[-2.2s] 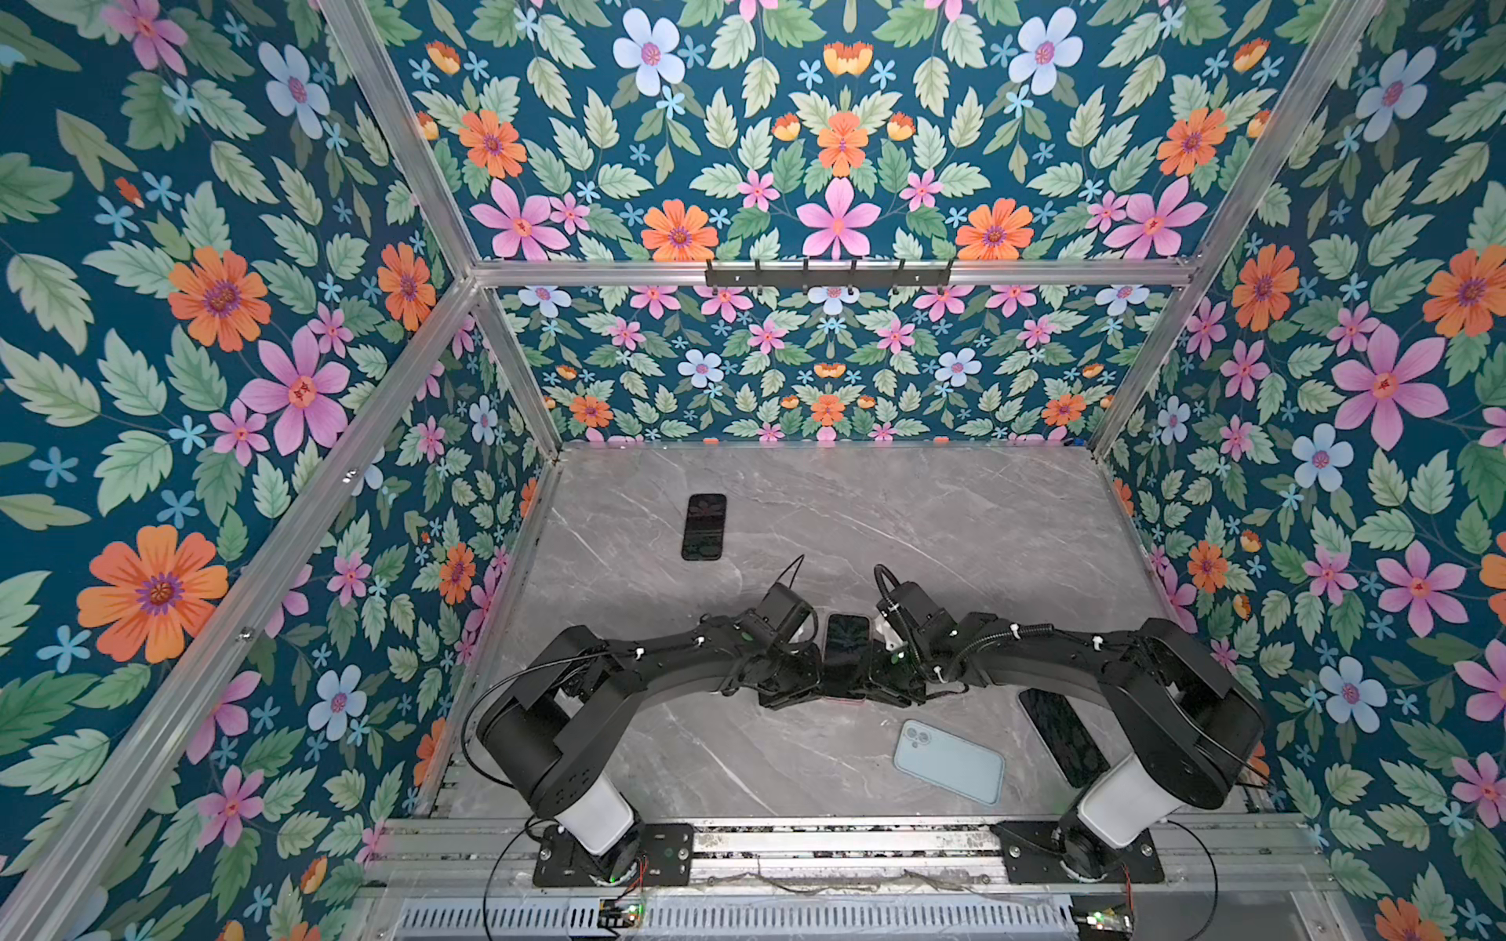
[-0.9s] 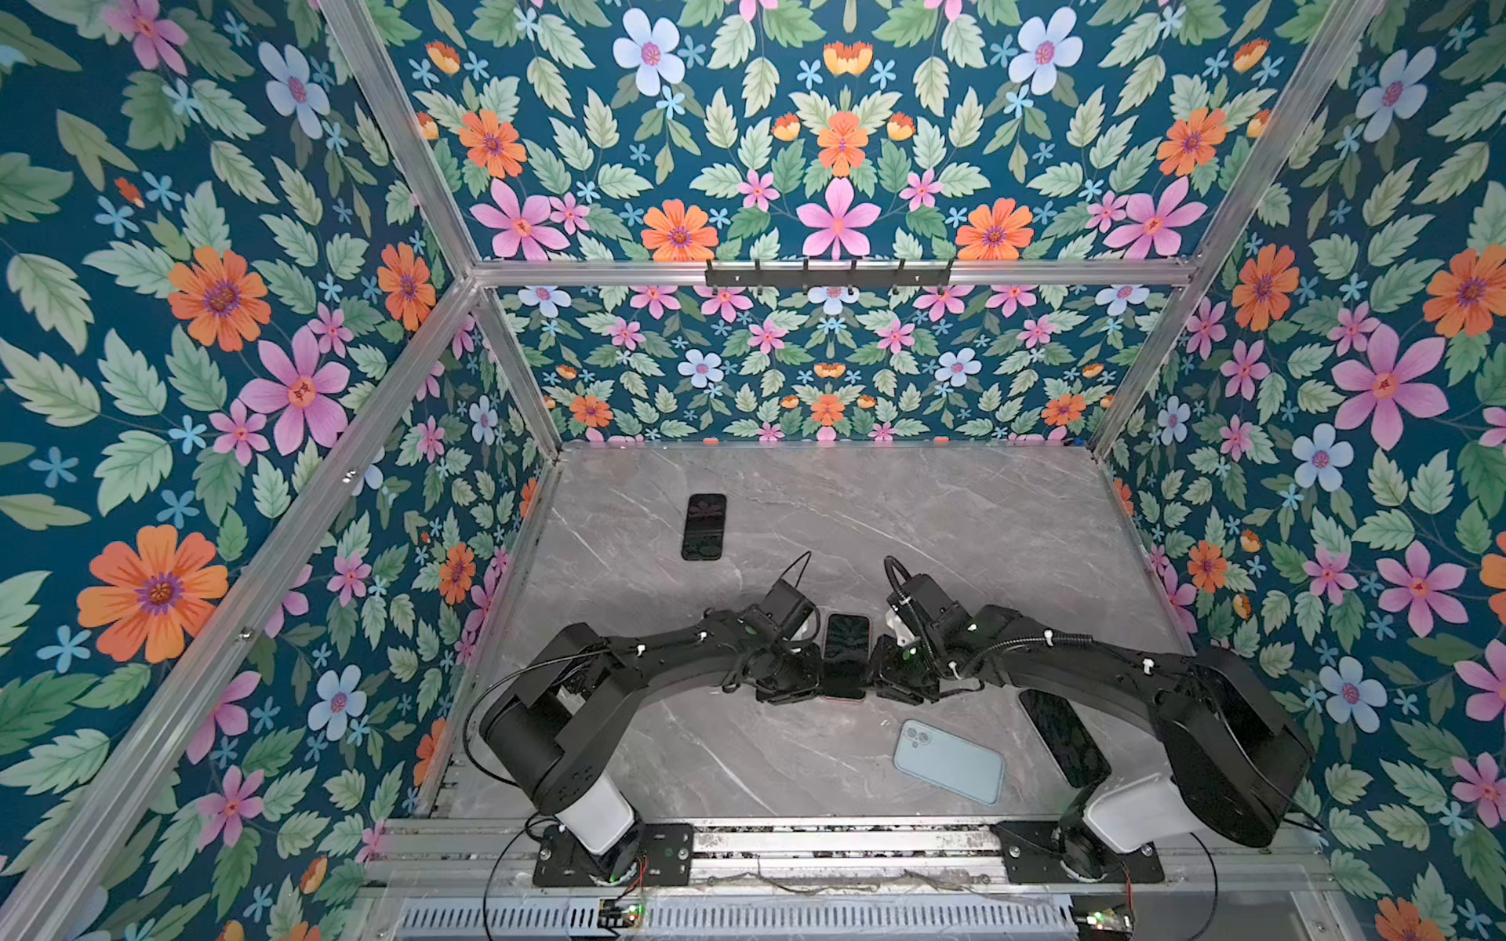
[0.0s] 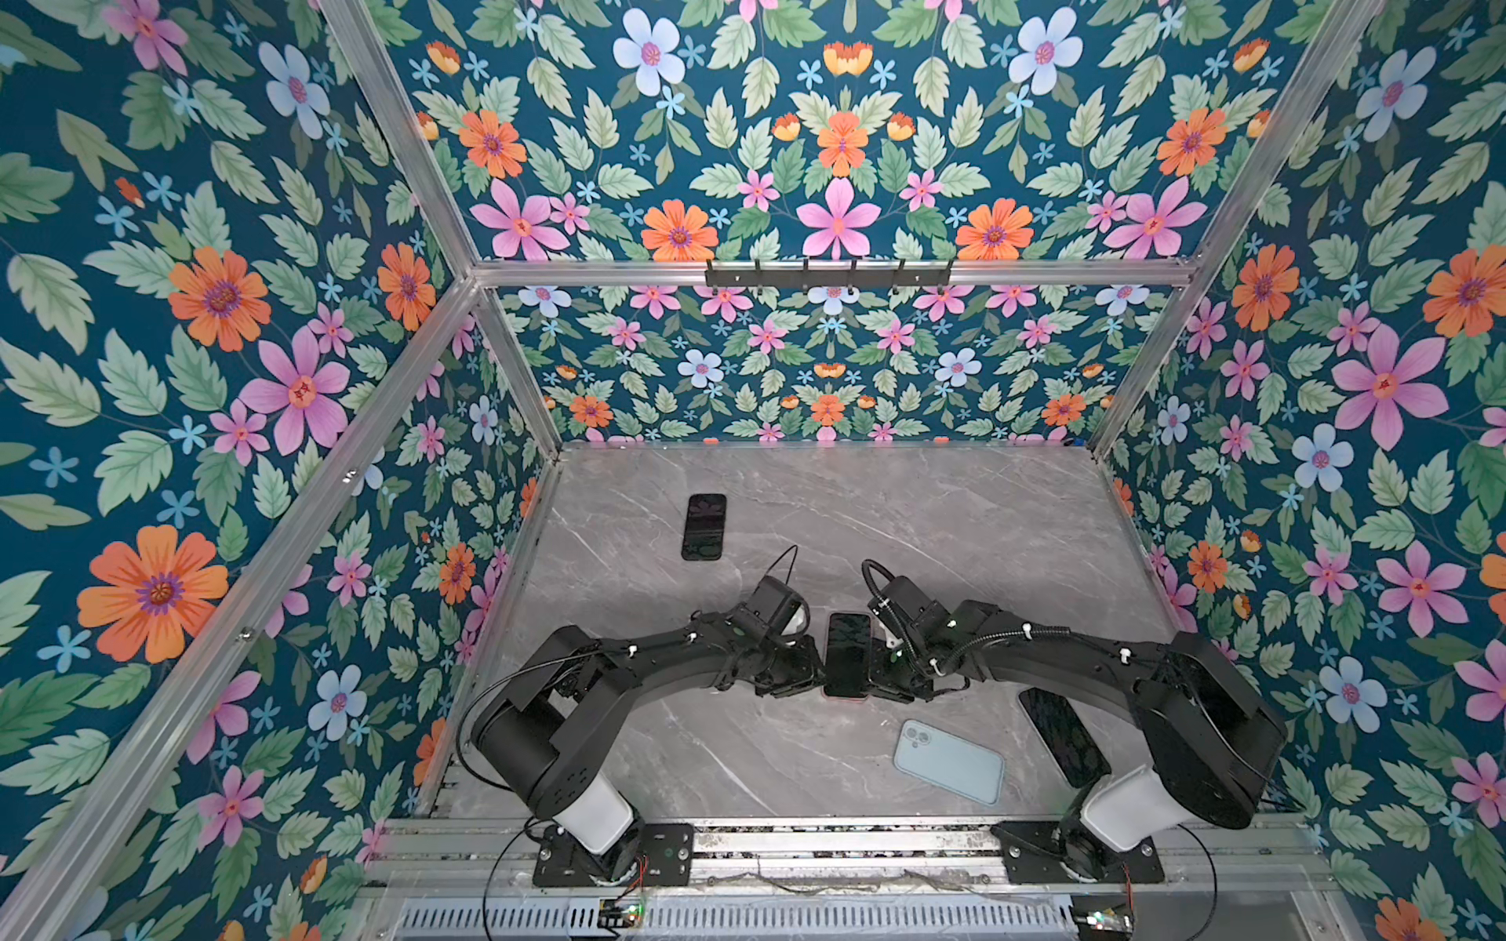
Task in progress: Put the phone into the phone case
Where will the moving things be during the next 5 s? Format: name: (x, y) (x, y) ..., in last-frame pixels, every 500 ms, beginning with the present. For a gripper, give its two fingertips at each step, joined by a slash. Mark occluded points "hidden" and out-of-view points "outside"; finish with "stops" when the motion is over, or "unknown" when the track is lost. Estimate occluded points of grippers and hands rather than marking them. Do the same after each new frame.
robot's left gripper: (813, 684)/(828, 679) (819, 686)/(833, 680) (822, 688)/(835, 683) (826, 686)/(839, 681) (822, 692)/(838, 686) (826, 696)/(843, 691) (829, 697)/(842, 693) (825, 692)/(836, 689) (823, 645)/(842, 641) (836, 650)/(851, 646) (836, 651)/(845, 648)
robot's right gripper: (861, 688)/(872, 691) (862, 693)/(871, 695) (860, 695)/(866, 697) (861, 700)/(866, 701) (868, 687)/(882, 690) (866, 693)/(884, 698) (866, 695)/(875, 698) (869, 688)/(878, 690) (874, 632)/(892, 638) (866, 640)/(878, 644) (870, 640)/(878, 643)

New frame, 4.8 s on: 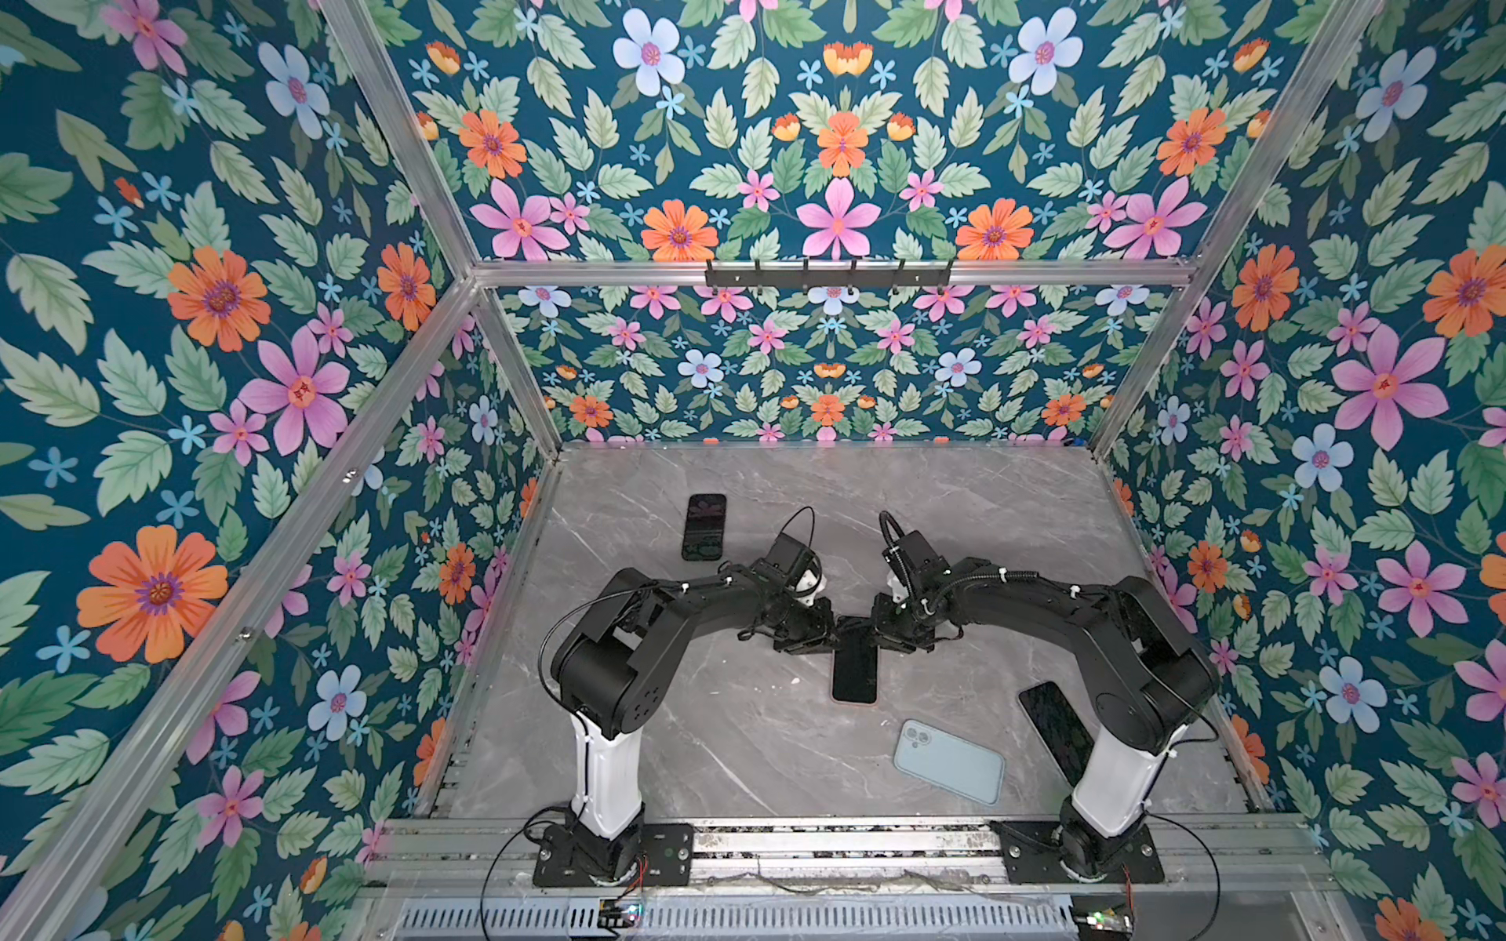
black phone with pink edge: (854, 659) (856, 660) (856, 661) (856, 661) (855, 661) (852, 661) (835, 629) (792, 550) (770, 530) (760, 529) (758, 525)
robot's left gripper: (837, 652)/(845, 650) (816, 644)/(841, 640) (830, 650)/(882, 650) (829, 666)/(886, 667) (829, 668)/(876, 670) (833, 668)/(870, 671) (823, 634)/(863, 637) (774, 544)/(810, 546) (751, 529)/(786, 532) stops
robot's right gripper: (868, 642)/(876, 645) (875, 625)/(898, 633) (911, 641)/(957, 651) (915, 649)/(964, 659) (912, 647)/(960, 659) (925, 646)/(974, 662) (924, 644)/(973, 660) (913, 631)/(963, 647) stops

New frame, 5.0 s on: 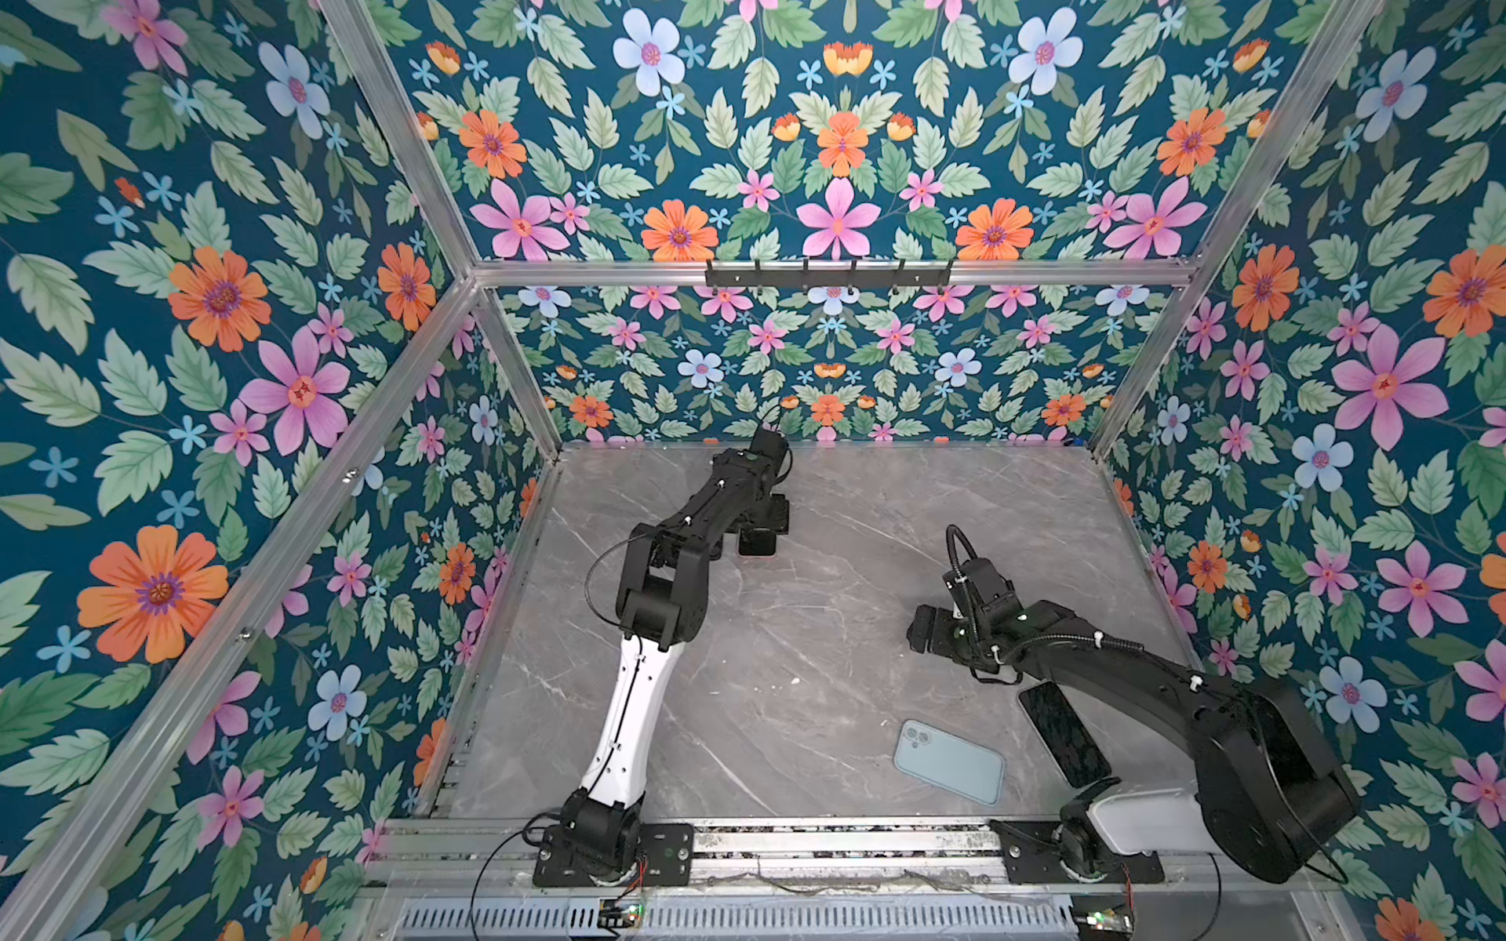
light blue phone case: (948, 760) (948, 760) (948, 760) (948, 758) (946, 753) (921, 737) (880, 715) (858, 706) stops
robot's left gripper: (741, 528)/(776, 529) (747, 530)/(791, 529) (793, 620)/(840, 621) (794, 644)/(841, 641) (795, 650)/(842, 646) (792, 647)/(839, 643) (769, 656)/(816, 650) (753, 660)/(800, 651) (784, 655)/(832, 652) stops
robot's right gripper: (910, 634)/(959, 649) (917, 641)/(966, 656) (936, 750)/(969, 753) (920, 780)/(954, 772) (924, 781)/(948, 775) (925, 767)/(926, 767) (862, 709)/(862, 709) (826, 693)/(836, 692) (927, 671)/(977, 681) (1051, 672)/(1090, 730) (1059, 689)/(1085, 744)

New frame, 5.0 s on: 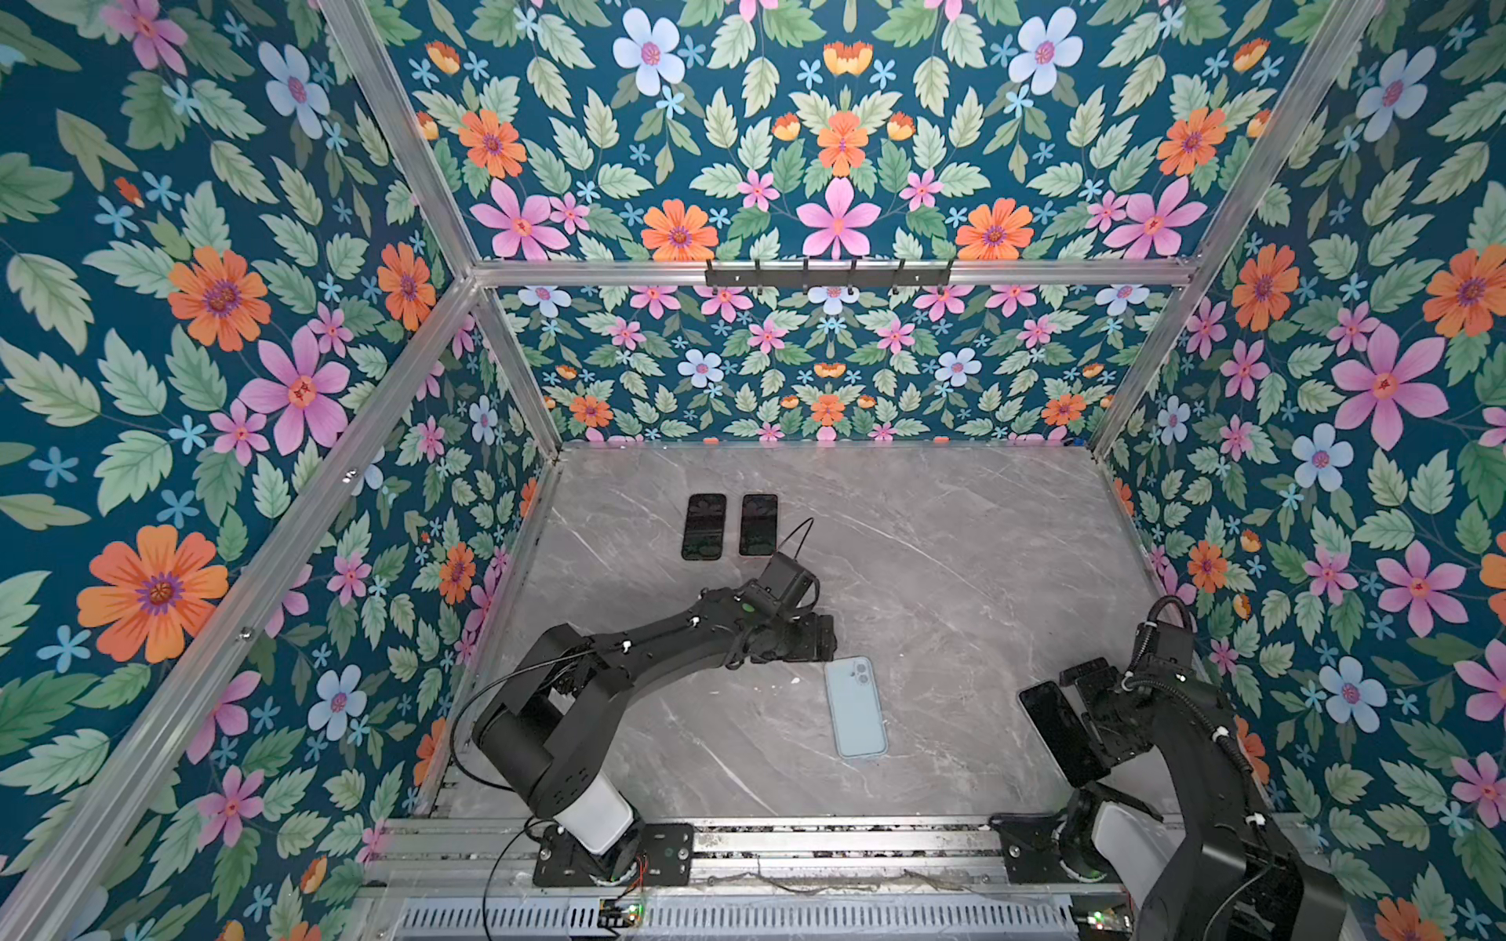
light blue phone case: (854, 706) (854, 706) (854, 706) (854, 706) (854, 706) (854, 706) (849, 706) (844, 706) (836, 707) (826, 708) (817, 710)
large black phone: (1064, 734) (1064, 734) (1064, 734) (1054, 731) (1041, 727) (1029, 723) (981, 716) (925, 708) (888, 701) (878, 697) (868, 692)
robot's left gripper: (787, 647)/(834, 646) (779, 642)/(825, 639) (780, 643)/(826, 640) (780, 638)/(826, 635) (775, 637)/(821, 634) (771, 640)/(816, 636) (771, 658)/(816, 650) (760, 669)/(805, 660) (744, 674)/(788, 662) (781, 654)/(816, 642) (820, 650)/(843, 638)
robot's right gripper: (1059, 689)/(1085, 744) (1020, 684)/(1048, 733) (1079, 693)/(1107, 752) (1051, 692)/(1077, 743) (1008, 704)/(1041, 753) (989, 723)/(1036, 758) (975, 724)/(1017, 743) (903, 725)/(944, 727) (858, 735)/(897, 724) (859, 734)/(896, 722) (858, 721)/(895, 712)

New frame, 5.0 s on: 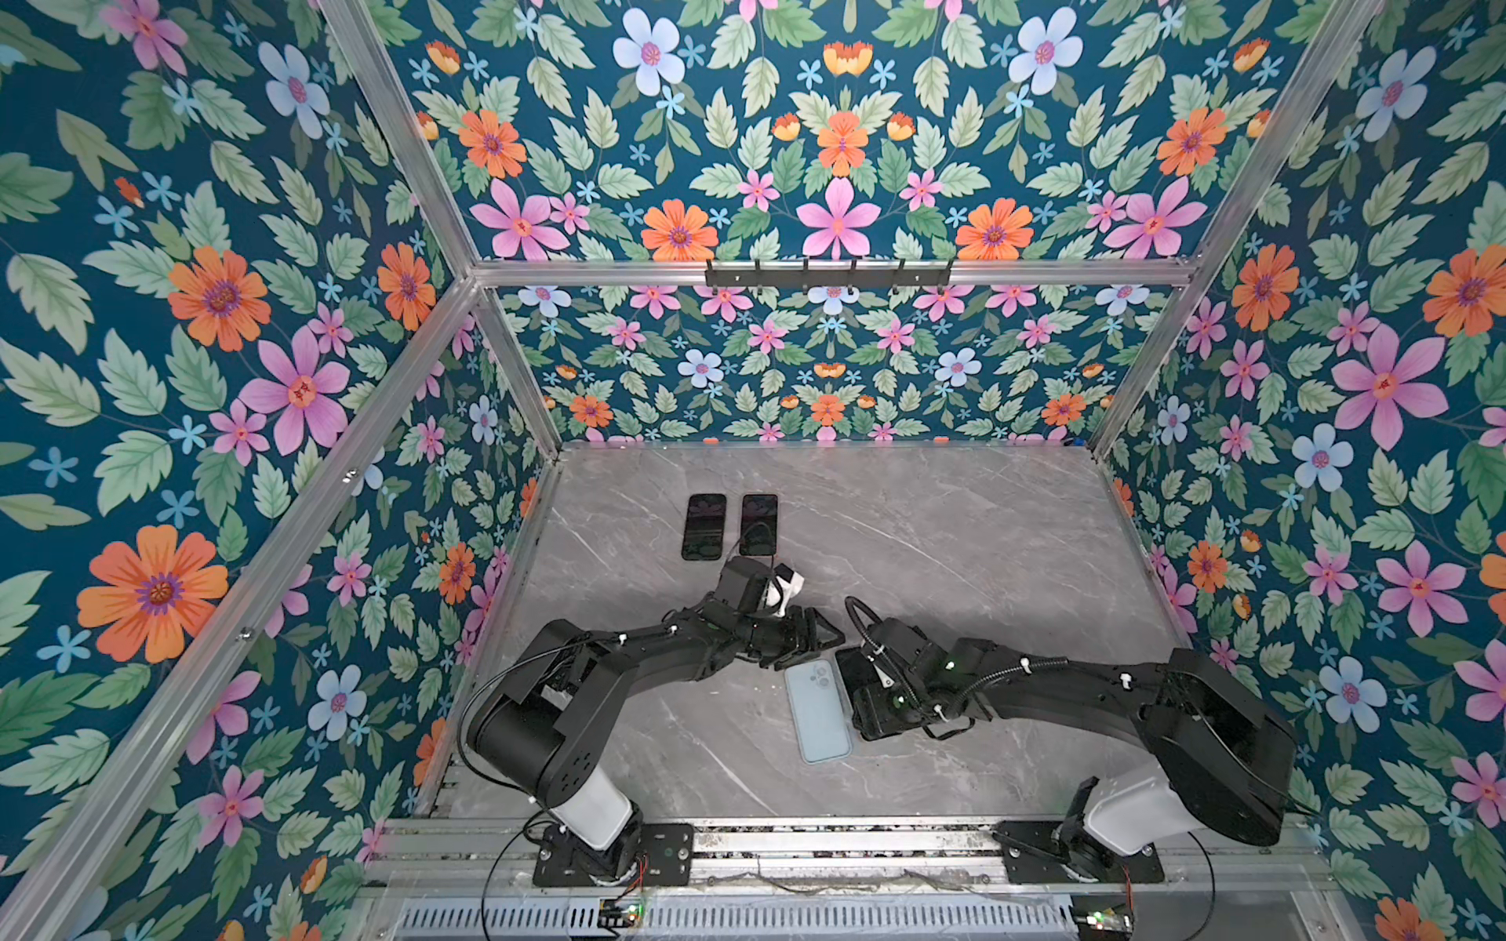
large black phone: (868, 692) (868, 688) (868, 685) (868, 681) (868, 678) (874, 665) (887, 639) (892, 623) (897, 624) stops
robot's left gripper: (820, 650)/(843, 638) (831, 644)/(851, 632) (834, 651)/(849, 641) (843, 647)/(850, 642) (845, 648)/(847, 647) (849, 630)/(850, 628) (852, 608)/(853, 606) (854, 604)/(854, 601) (854, 603)/(854, 601) (844, 614)/(849, 593) (808, 636)/(833, 634)
robot's right gripper: (858, 721)/(895, 712) (861, 717)/(897, 709) (860, 712)/(897, 704) (857, 709)/(893, 702) (858, 709)/(895, 701) (884, 681)/(921, 701) (930, 664)/(936, 696) (922, 645)/(923, 664) (918, 644)/(918, 647) (938, 645)/(939, 648) (931, 637)/(932, 639)

